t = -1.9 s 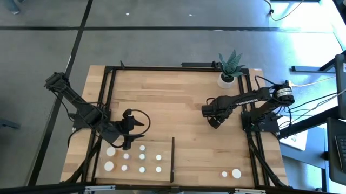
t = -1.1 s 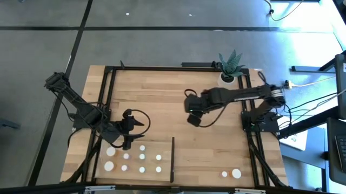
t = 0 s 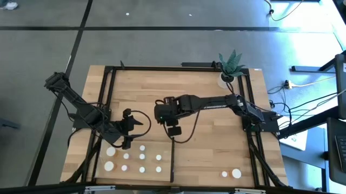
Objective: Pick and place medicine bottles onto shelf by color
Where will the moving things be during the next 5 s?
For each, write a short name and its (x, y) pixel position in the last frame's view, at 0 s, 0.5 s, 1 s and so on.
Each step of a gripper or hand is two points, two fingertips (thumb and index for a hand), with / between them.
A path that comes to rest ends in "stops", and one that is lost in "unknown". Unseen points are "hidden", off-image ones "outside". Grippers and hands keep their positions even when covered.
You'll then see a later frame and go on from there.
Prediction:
robot's left gripper: (143, 125)/(143, 135) (143, 125)/(143, 135) (143, 125)/(143, 135) (143, 125)/(143, 135) (143, 125)/(143, 135) (143, 125)/(143, 135) (143, 125)/(143, 134) (147, 120)/(148, 129) (160, 115)/(162, 124) (167, 111)/(169, 119) (167, 108)/(169, 116)
robot's right gripper: (167, 121)/(167, 116) (171, 113)/(170, 109) (171, 116)/(170, 113) (170, 117)/(170, 113) (170, 118)/(170, 113) (169, 119)/(168, 111) (170, 115)/(170, 107) (177, 106)/(177, 96) (187, 103)/(187, 92) (191, 106)/(191, 94) (191, 105)/(191, 94)

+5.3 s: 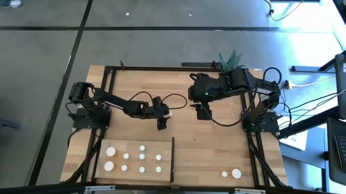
small white medicine bottle: (170, 114) (170, 114) (170, 114) hidden hidden (161, 125) (157, 142) (158, 146) stops
robot's left gripper: (169, 109)/(170, 117) (170, 110)/(171, 118) (172, 110)/(173, 117) (171, 111)/(172, 116) (171, 112)/(172, 116) (163, 124)/(163, 127) (160, 145)/(159, 149) stops

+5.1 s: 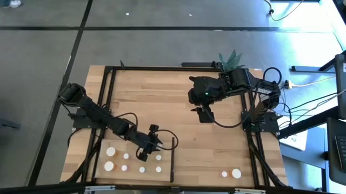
robot's left gripper: (162, 144)/(160, 150) (162, 144)/(160, 150) (162, 144)/(160, 150) (160, 143)/(157, 149) (154, 130)/(152, 137) stops
robot's right gripper: (191, 110)/(190, 100) (192, 110)/(190, 100) (192, 111)/(190, 100) (194, 111)/(192, 100) (201, 135)/(198, 123) (216, 156)/(216, 145) (223, 174)/(223, 163) (225, 183)/(225, 172) (225, 181)/(225, 170) (223, 179)/(223, 169) (226, 178)/(226, 168)

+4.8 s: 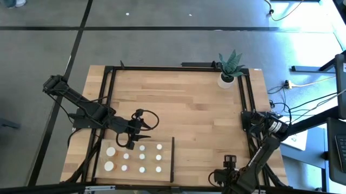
robot's left gripper: (153, 130)/(151, 136) (153, 130)/(151, 136) (153, 130)/(151, 136) (153, 130)/(151, 136) (153, 130)/(151, 136) (151, 131)/(149, 138) (148, 136)/(146, 142) (147, 137)/(145, 143) (149, 134)/(147, 140) (150, 130)/(148, 137) (150, 130)/(149, 136)
robot's right gripper: (226, 177)/(226, 167) (225, 178)/(225, 168) (224, 176)/(224, 169) (223, 175)/(223, 170) (214, 168)/(215, 163) (203, 150)/(203, 145) (188, 125)/(189, 121) (177, 113)/(179, 109) stops

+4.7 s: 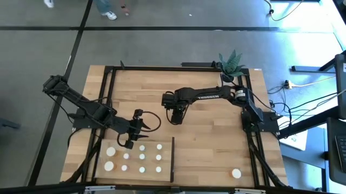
robot's left gripper: (151, 130)/(149, 136) (151, 130)/(149, 136) (150, 130)/(149, 136) (151, 127)/(150, 133) (158, 120)/(158, 126) (162, 117)/(162, 123) (166, 117)/(166, 123) (170, 111)/(171, 117) (171, 110)/(172, 116) stops
robot's right gripper: (177, 113)/(178, 109) (176, 115)/(178, 108) (175, 112)/(177, 105) (183, 107)/(185, 99) (192, 110)/(195, 100) (198, 116)/(202, 106) (202, 115)/(207, 106) (204, 117)/(207, 108) (201, 125)/(202, 115) (198, 126)/(200, 116) (195, 127)/(197, 117)

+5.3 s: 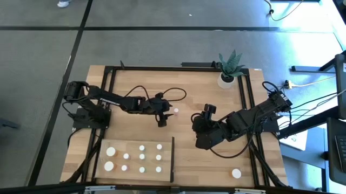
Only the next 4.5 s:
pink bottle with white cap: (176, 112) (176, 112) (176, 111) (176, 111) (175, 111) (173, 112) (166, 114) (160, 115) (149, 121) (136, 132)
human hand: outside outside outside outside outside (16, 58)/(22, 59) (27, 101)/(33, 100) (38, 145)/(45, 141) outside outside
robot's left gripper: (172, 107)/(173, 114) (175, 105)/(177, 115) (176, 105)/(178, 115) (176, 104)/(178, 114) (177, 106)/(178, 113) (177, 109)/(178, 113) (177, 110)/(178, 114) (170, 111)/(170, 115) (153, 118)/(154, 123) (140, 131)/(140, 135)
robot's right gripper: (193, 128)/(195, 118) (192, 128)/(195, 118) (192, 129)/(194, 119) (192, 129)/(194, 119) (191, 129)/(194, 119) (191, 129)/(194, 119) (191, 129)/(194, 119) (191, 129)/(193, 119) (190, 129)/(192, 119) (188, 133)/(190, 123)

